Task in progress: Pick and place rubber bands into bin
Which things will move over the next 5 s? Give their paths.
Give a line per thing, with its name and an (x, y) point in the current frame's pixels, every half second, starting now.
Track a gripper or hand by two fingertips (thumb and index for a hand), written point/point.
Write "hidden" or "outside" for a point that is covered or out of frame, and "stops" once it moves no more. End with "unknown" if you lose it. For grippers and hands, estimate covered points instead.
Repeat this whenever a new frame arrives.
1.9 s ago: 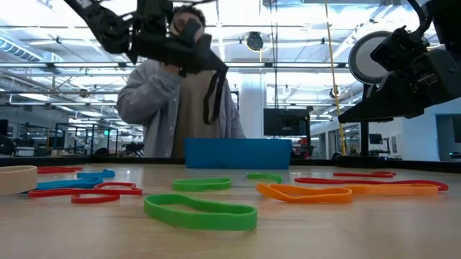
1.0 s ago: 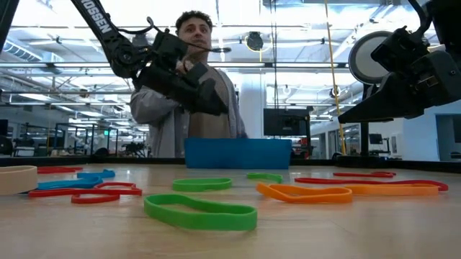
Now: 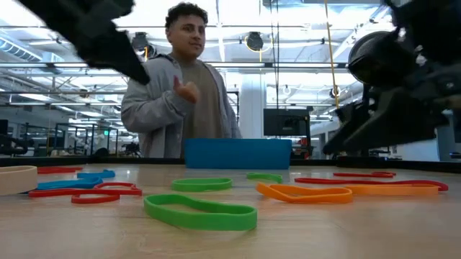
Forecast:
long red rubber band: (372, 183) (323, 144) (274, 106) (254, 115) hidden hidden hidden hidden hidden hidden hidden
thin red rubber band: (364, 175) (364, 175) (364, 175) (364, 175) (364, 175) (364, 175) (364, 175) (363, 172) (343, 157) (276, 126) (260, 132)
hand on the left: (176, 76)/(196, 94) (201, 75)/(216, 91) (226, 74)/(236, 89) (222, 65)/(230, 65) (221, 89)/(231, 81) (225, 103)/(238, 96) (224, 117)/(237, 112) (228, 118)/(240, 115) (182, 59)/(195, 45) outside outside
hand on the right: outside outside (297, 120)/(308, 123) (275, 105)/(269, 112) (249, 82)/(225, 91) (247, 81)/(223, 89) (250, 94)/(227, 104) (253, 95)/(232, 105) outside outside outside
robot's left gripper: (147, 81)/(149, 80) (122, 97)/(123, 96) (128, 87)/(128, 86) (131, 81)/(131, 80) (131, 81)/(131, 80) (130, 83)/(130, 82) (131, 82)/(132, 80) (132, 81)/(132, 80) (135, 80)/(136, 78) stops
robot's right gripper: (342, 154)/(327, 153) (338, 199)/(332, 194) (270, 106)/(270, 106) (250, 88)/(250, 88) (260, 133)/(264, 132) (324, 137)/(321, 137) (364, 167)/(357, 168) (374, 186)/(369, 184) (334, 149)/(334, 149) (259, 87)/(259, 87) (257, 102)/(258, 102)

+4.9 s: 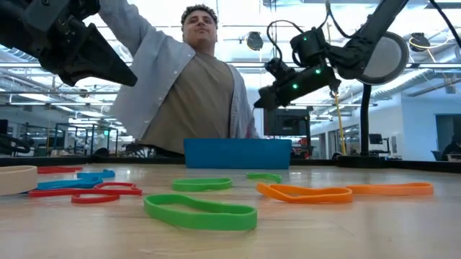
light orange rubber band: (389, 189) (389, 189) (389, 189) (405, 188) (399, 176) (302, 126) hidden hidden hidden hidden hidden
robot's left gripper: (136, 80)/(137, 78) (136, 81)/(136, 79) (136, 80)/(136, 78) (138, 80)/(139, 78) (138, 80)/(138, 79) (138, 80)/(138, 79) (138, 80)/(138, 79) (137, 81)/(138, 79) (147, 80)/(147, 79) (126, 107)/(123, 106) outside
robot's right gripper: (256, 104)/(256, 104) (258, 116)/(262, 116) (332, 113)/(312, 118) (399, 192)/(362, 184) (395, 214)/(380, 209) (260, 101)/(260, 101) (248, 116)/(248, 116) (263, 123)/(269, 121) (297, 109)/(292, 110) (351, 120)/(344, 121) (352, 124)/(347, 125)

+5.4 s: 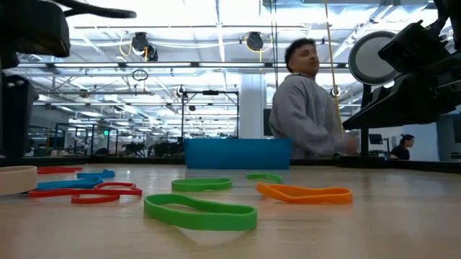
wide tan rubber band: (10, 180) (11, 179) (45, 153) (139, 113) (224, 152) (236, 168) (236, 168) (236, 168) hidden hidden hidden
blue rubber band: (62, 185) (62, 185) (67, 180) (75, 175) (78, 178) stops
hand on the left: (352, 137)/(358, 144) (309, 72)/(319, 69) (284, 59)/(285, 57) (243, 24)/(239, 20) (245, 12)/(252, 0) (249, 14)/(247, 5) outside outside outside outside outside
robot's left gripper: (25, 156)/(1, 151) (22, 161)/(20, 161) (64, 127)/(64, 127) (166, 36)/(166, 36) (210, 53)/(210, 53) (228, 76)/(228, 76) (247, 133)/(246, 137) (252, 161)/(253, 163) (244, 153)/(244, 153) (239, 63)/(239, 63) (225, 97)/(229, 98)

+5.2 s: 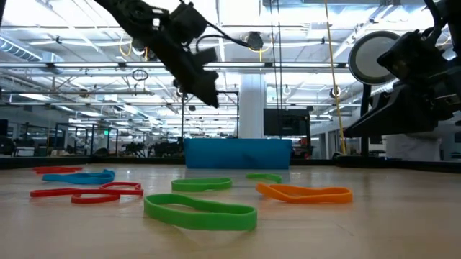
blue rubber band: (78, 178) (78, 178) (78, 178) (78, 178) (85, 173) (191, 98) hidden hidden hidden hidden hidden
small green rubber band: (264, 178) (264, 178) (264, 178) (264, 178) (264, 178) (264, 178) (264, 178) (264, 178) (264, 178) (262, 171) (259, 162)
robot's left gripper: (210, 103)/(216, 105) (155, 102)/(156, 104) (121, 125)/(114, 125) (117, 168)/(100, 169) (109, 177)/(107, 178) (216, 73)/(216, 73) (221, 91)/(222, 91) (208, 112)/(216, 109) (199, 115)/(205, 116) (152, 90)/(156, 89) (131, 107)/(136, 106)
robot's right gripper: (352, 134)/(348, 133) (352, 135)/(348, 135) (351, 119)/(346, 121) (349, 115)/(344, 117) (349, 115)/(344, 117) (344, 116)/(340, 118) (344, 117)/(340, 119) (345, 117)/(340, 119) (323, 125)/(320, 128) (278, 180)/(272, 171) (268, 174)/(268, 174)

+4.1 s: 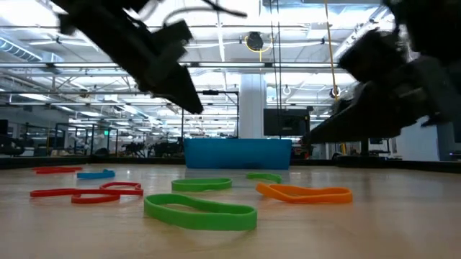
small green rubber band: (264, 178) (261, 169) (258, 160) (260, 129) hidden hidden hidden hidden hidden hidden hidden
orange rubber band: (305, 193) (305, 193) (305, 193) (305, 193) (305, 193) (305, 193) (305, 193) (305, 193) (300, 132) (278, 77) (271, 109)
robot's left gripper: (196, 110)/(201, 110) (143, 87)/(147, 87) (132, 106)/(137, 104) (136, 104)/(139, 103) (136, 103)/(139, 103) (135, 105)/(139, 104) (141, 102)/(139, 101) (150, 100)/(149, 98) stops
robot's right gripper: (312, 140)/(306, 142) (275, 184)/(271, 176) (259, 155)/(258, 155) (253, 117)/(253, 117) (256, 114)/(263, 115) (258, 73)/(258, 78) (322, 101)/(299, 113) (347, 207)/(309, 200) (319, 170)/(317, 170) (286, 54)/(286, 54) (270, 110)/(271, 109)

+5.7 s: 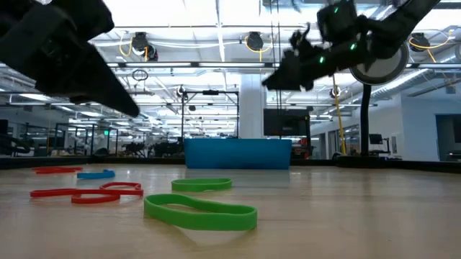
red rubber band: (58, 170) (58, 170) (60, 170) (63, 170) (135, 106) hidden hidden hidden hidden hidden hidden
robot's left gripper: (139, 110)/(139, 108) (63, 146)/(66, 148) (43, 163)/(58, 169) (67, 172)/(78, 172) (136, 115)/(136, 115) (227, 71)/(227, 71) (226, 116)/(233, 115) (177, 98)/(184, 98) (147, 101)/(147, 97) (136, 99)/(136, 95) (133, 98)/(132, 93)
robot's right gripper: (262, 85)/(268, 88) (306, 80)/(297, 89) (336, 105)/(329, 111) (334, 103)/(327, 109) (334, 102)/(327, 108) (334, 102)/(327, 107) (335, 105)/(328, 110) (339, 117)/(332, 122) (315, 94)/(310, 102) (234, 135)/(223, 136) (223, 205)/(213, 193)

